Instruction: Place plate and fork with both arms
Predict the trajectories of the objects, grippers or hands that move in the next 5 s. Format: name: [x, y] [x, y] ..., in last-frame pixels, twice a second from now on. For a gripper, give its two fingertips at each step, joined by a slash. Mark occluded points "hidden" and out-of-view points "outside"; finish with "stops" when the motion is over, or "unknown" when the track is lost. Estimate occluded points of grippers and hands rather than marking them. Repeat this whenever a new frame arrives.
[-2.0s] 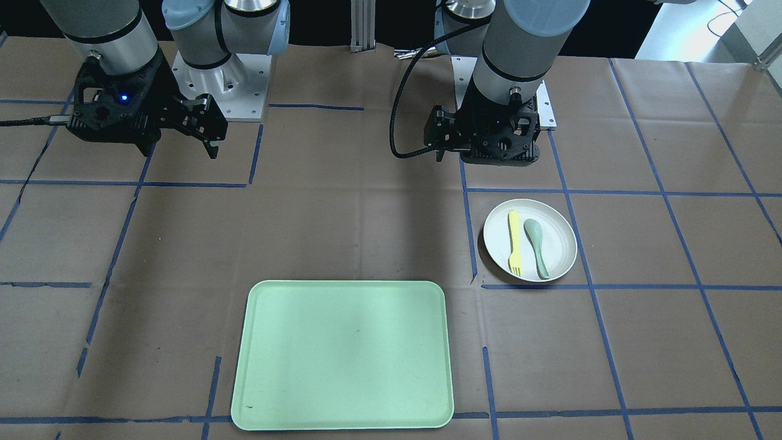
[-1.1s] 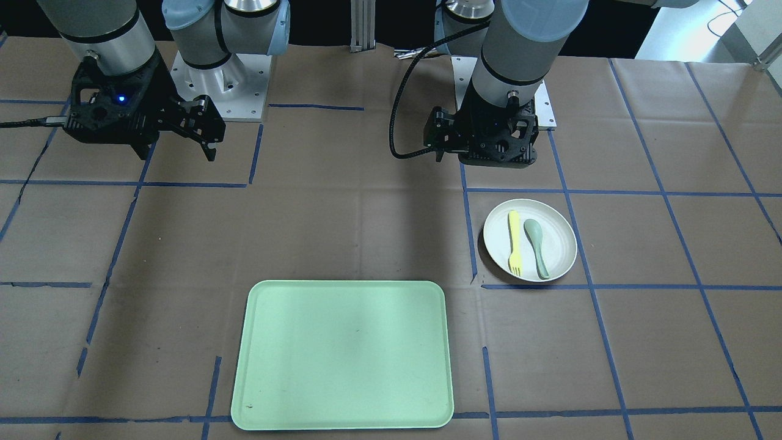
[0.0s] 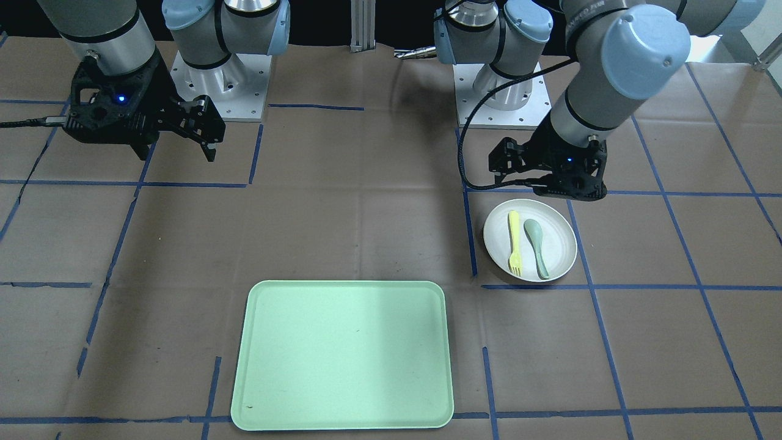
white round plate: [530, 240] [530, 240] [530, 240] [530, 240] [530, 240] [530, 240] [530, 240] [529, 241] [527, 243] [525, 246] [515, 251]
yellow plastic fork: [514, 243] [514, 243] [514, 243] [514, 243] [514, 243] [514, 243] [514, 243] [513, 243] [512, 246] [510, 249] [499, 255]
grey-green spoon: [536, 247] [536, 247] [536, 247] [536, 247] [536, 247] [536, 247] [536, 247] [535, 247] [534, 249] [532, 252] [522, 258]
robot's left gripper: [552, 187]/[503, 181] [588, 207]/[544, 202] [602, 220]/[563, 216] [591, 229]/[561, 227] [585, 238]/[556, 235] [579, 240]/[557, 238] [571, 240]/[561, 239] [568, 240]/[563, 240] [566, 240]/[565, 240] [565, 241]/[564, 241] [559, 245]/[558, 245]

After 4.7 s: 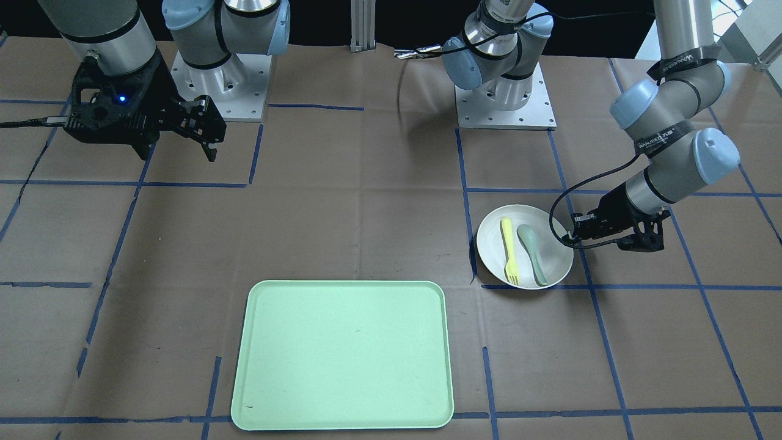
white round plate: [524, 247] [506, 256] [487, 264] [454, 288] [409, 325] [390, 338] [372, 350] [361, 356] [355, 356] stops
yellow plastic fork: [510, 251] [490, 260] [471, 269] [437, 293] [392, 330] [374, 342] [356, 354] [345, 359] [339, 359] stops
grey-green spoon: [532, 253] [514, 262] [495, 271] [463, 295] [420, 332] [401, 345] [382, 357] [371, 362] [366, 362] stops
robot's left gripper: [564, 242]/[562, 242] [551, 247]/[550, 247] [523, 259]/[522, 259] [495, 288]/[494, 288] [457, 319]/[455, 319] [426, 343]/[424, 343] [416, 349]/[414, 349] [412, 350]/[410, 350] [406, 349]/[405, 349] [406, 343]/[404, 343] [406, 342]/[403, 342]

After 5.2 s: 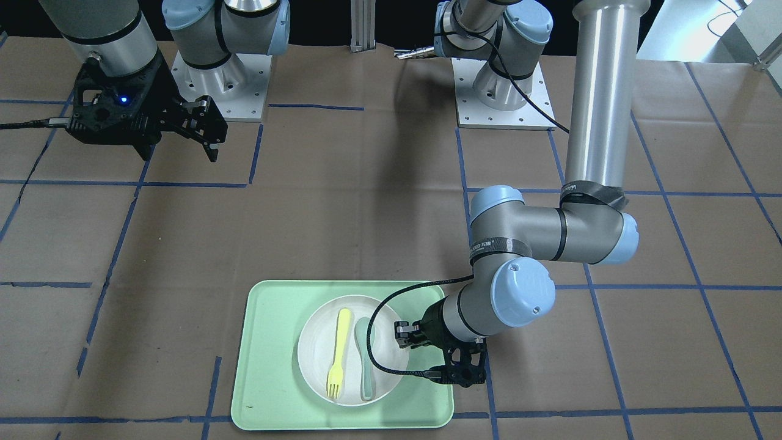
robot's left gripper: [408, 342]/[401, 342] [426, 332]/[400, 331] [477, 248]/[428, 246] [523, 159]/[469, 157] [547, 123]/[492, 117] [563, 116]/[508, 112] [570, 115]/[515, 112] stops
robot's right gripper: [212, 157]/[151, 156] [213, 157]/[151, 156] [211, 157]/[149, 156] [212, 163]/[150, 161] [216, 188]/[153, 184] [261, 226]/[197, 221] [335, 285]/[275, 281] [362, 323]/[307, 320] [355, 329]/[318, 327] [347, 331]/[324, 329] [349, 345]/[328, 343]

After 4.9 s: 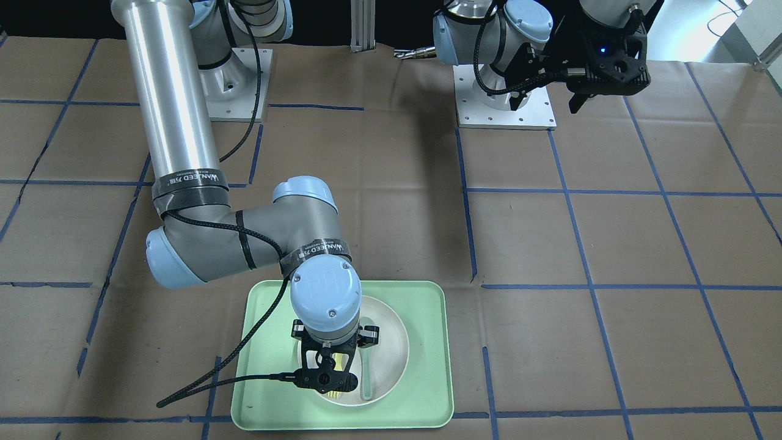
yellow plastic fork: [338, 353] [338, 353] [338, 353] [338, 353] [336, 352] [331, 351] [307, 350] [275, 348] [272, 350] stops
robot's left gripper: [568, 110]/[515, 107] [568, 112]/[514, 109] [569, 112]/[515, 109] [569, 113]/[515, 110] [569, 114]/[515, 111] [573, 115]/[519, 113] [583, 122]/[527, 121] [586, 130]/[532, 131] [568, 136]/[515, 133] [557, 137]/[505, 132] [557, 137]/[502, 132]
robot's right gripper: [348, 341]/[328, 339] [348, 347]/[327, 345] [347, 346]/[328, 344] [345, 348]/[331, 347] [342, 349]/[334, 348] [342, 347]/[334, 346] [323, 341]/[314, 340] [281, 345]/[272, 344] [274, 346]/[266, 345] [278, 349]/[253, 347] [277, 333]/[224, 328]

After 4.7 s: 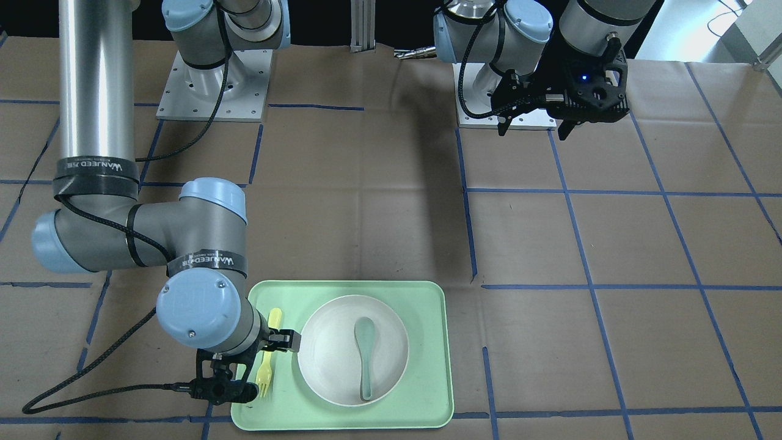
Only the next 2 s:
robot's right gripper: [282, 348]/[240, 344] [256, 304]/[198, 301] [209, 213]/[146, 210] [213, 156]/[152, 152] [214, 148]/[153, 145]

